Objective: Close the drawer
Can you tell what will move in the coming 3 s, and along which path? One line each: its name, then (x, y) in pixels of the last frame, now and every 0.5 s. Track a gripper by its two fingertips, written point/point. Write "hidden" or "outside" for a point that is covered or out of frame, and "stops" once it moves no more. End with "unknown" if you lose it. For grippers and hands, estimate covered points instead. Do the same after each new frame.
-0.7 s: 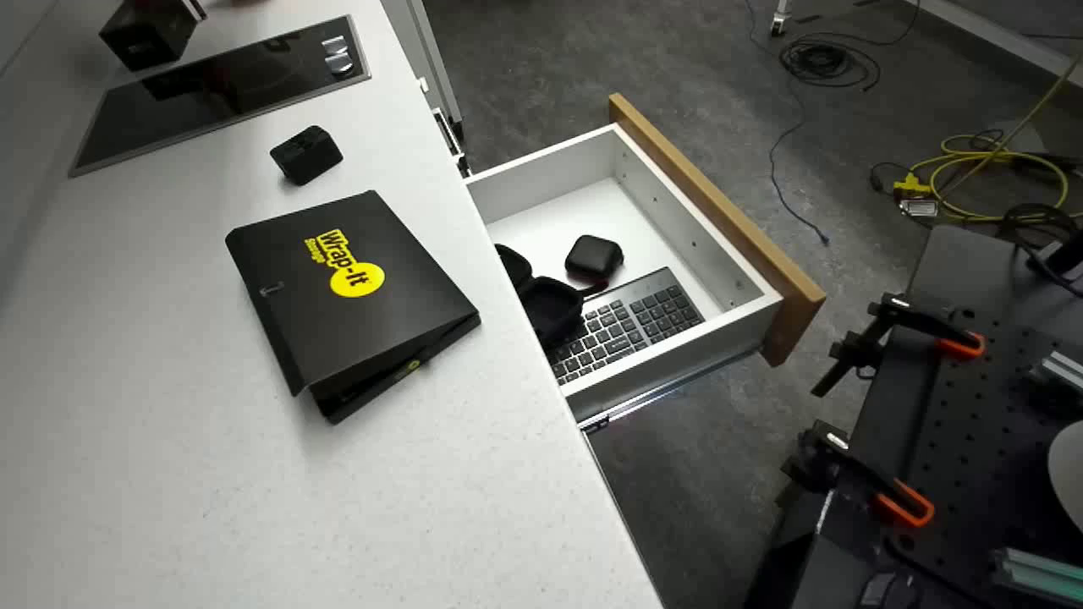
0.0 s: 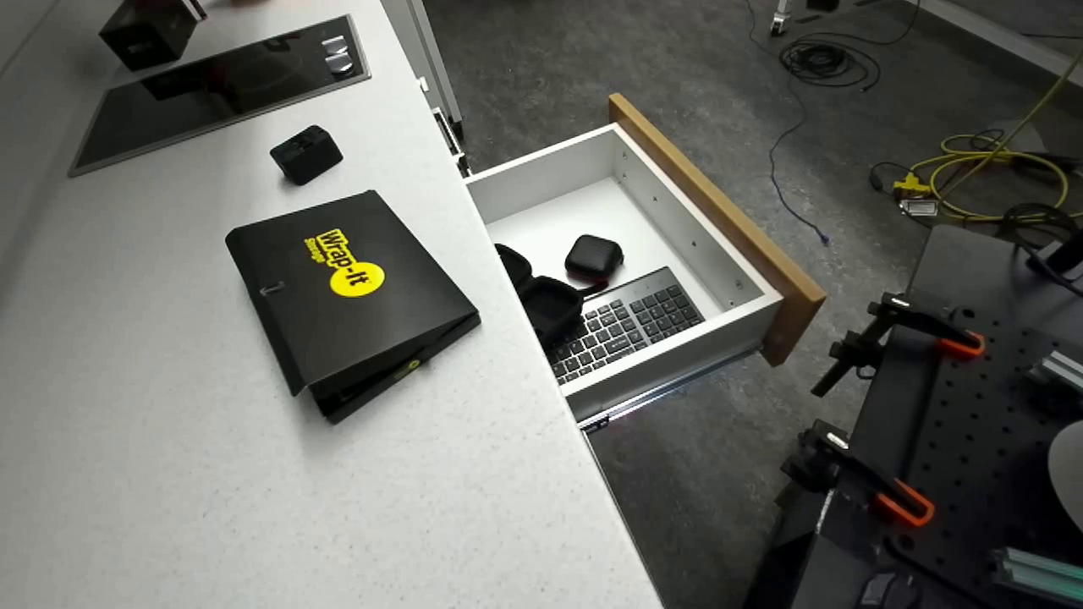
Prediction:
white drawer with wooden front: (630, 266) (630, 266) (630, 266) (630, 266) (622, 268) (566, 289) (506, 313)
grey keyboard: (599, 335) (599, 335) (599, 335) (599, 335) (591, 339) (533, 364) hidden
small black zip case: (594, 259) (594, 259) (594, 259) (594, 259) (586, 262) (535, 283) hidden
black robot gripper: outside (741, 115)/(800, 81) (738, 119)/(797, 86) (722, 150)/(786, 119) (688, 185)/(749, 160) (622, 223)/(684, 201) (587, 249)/(643, 227)

